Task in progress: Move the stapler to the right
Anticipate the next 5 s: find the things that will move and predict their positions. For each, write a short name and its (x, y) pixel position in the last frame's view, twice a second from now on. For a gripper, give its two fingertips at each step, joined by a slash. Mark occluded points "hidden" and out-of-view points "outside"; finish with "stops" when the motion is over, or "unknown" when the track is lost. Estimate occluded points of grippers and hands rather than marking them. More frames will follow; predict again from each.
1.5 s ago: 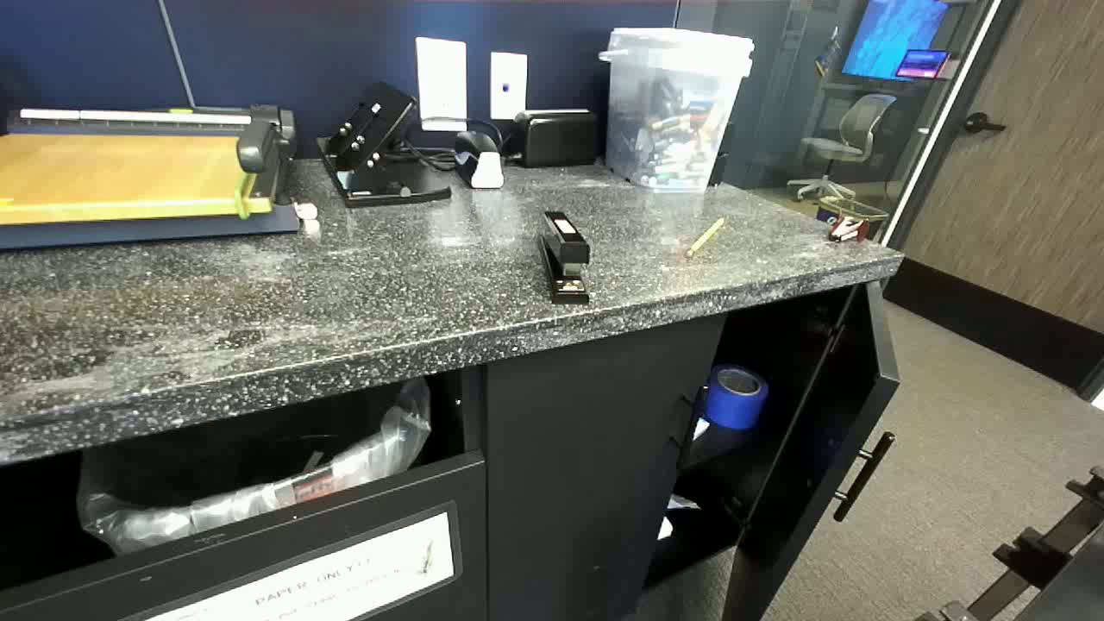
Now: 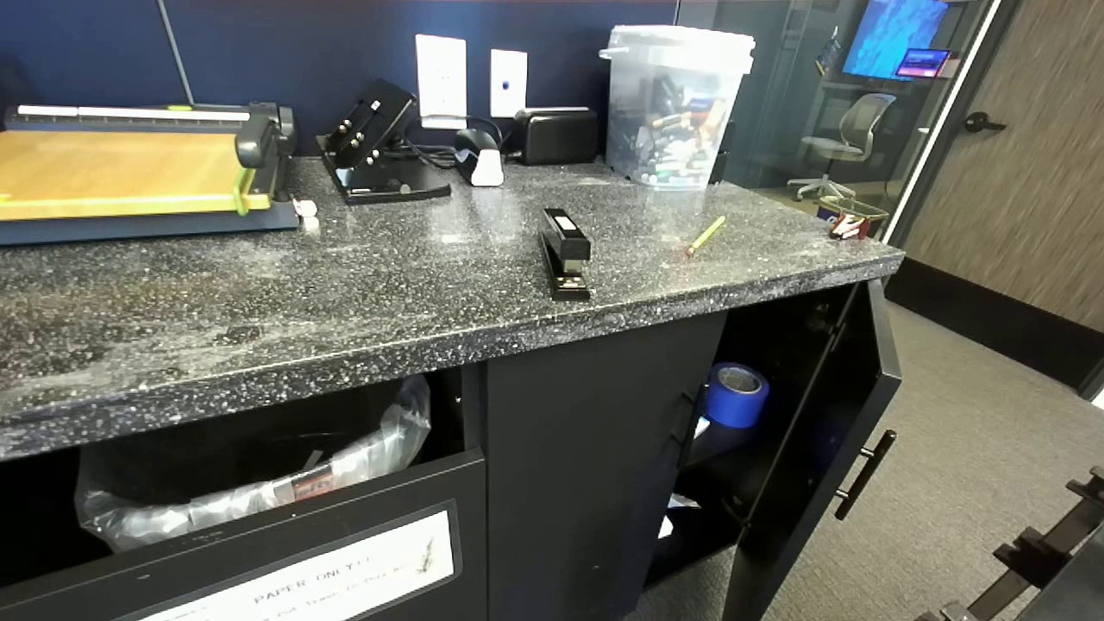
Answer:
black stapler: (566, 254) (566, 254) (566, 254) (566, 254) (566, 254) (558, 252) (560, 223) (593, 198) (644, 186) (684, 181) (678, 209)
gripper: outside (724, 85)/(626, 51) (647, 186)/(561, 169) (615, 220)/(536, 209) (608, 243)/(533, 237) (581, 254)/(541, 250) (573, 234)/(546, 230) (627, 173)/(603, 168) (679, 167)/(658, 161) (696, 189)/(676, 183) (691, 214)/(671, 207)

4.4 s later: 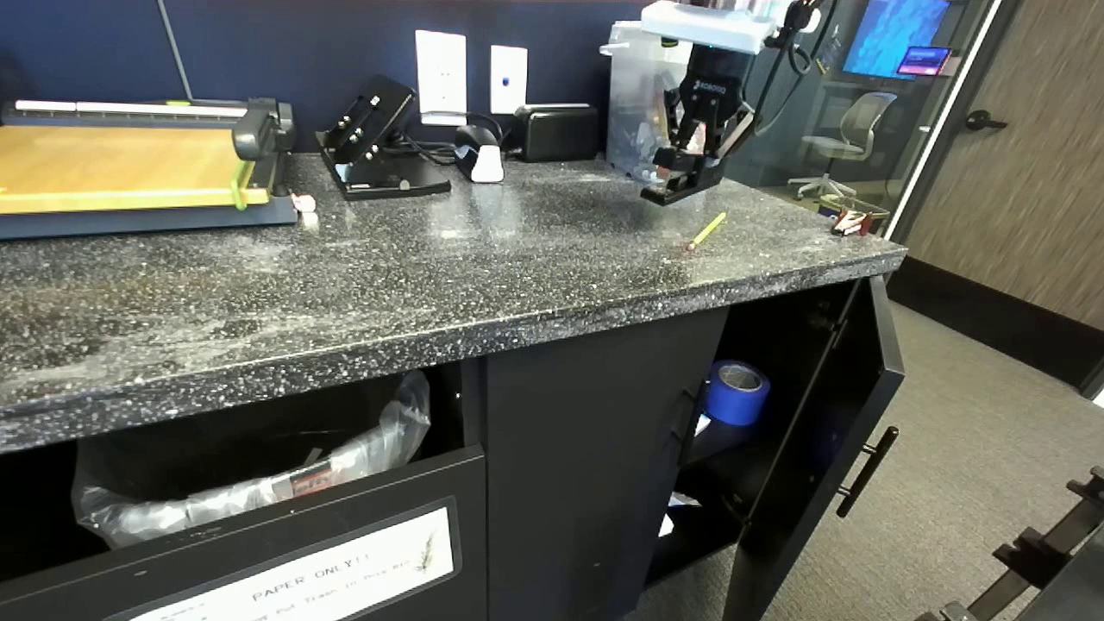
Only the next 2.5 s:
black stapler: (685, 176) (679, 203) (675, 215) stops
gripper: (696, 184)/(676, 177) (692, 210)/(672, 203) (689, 218)/(668, 214) (691, 217)/(662, 212) (703, 222)/(642, 216) (684, 171)/(614, 164)

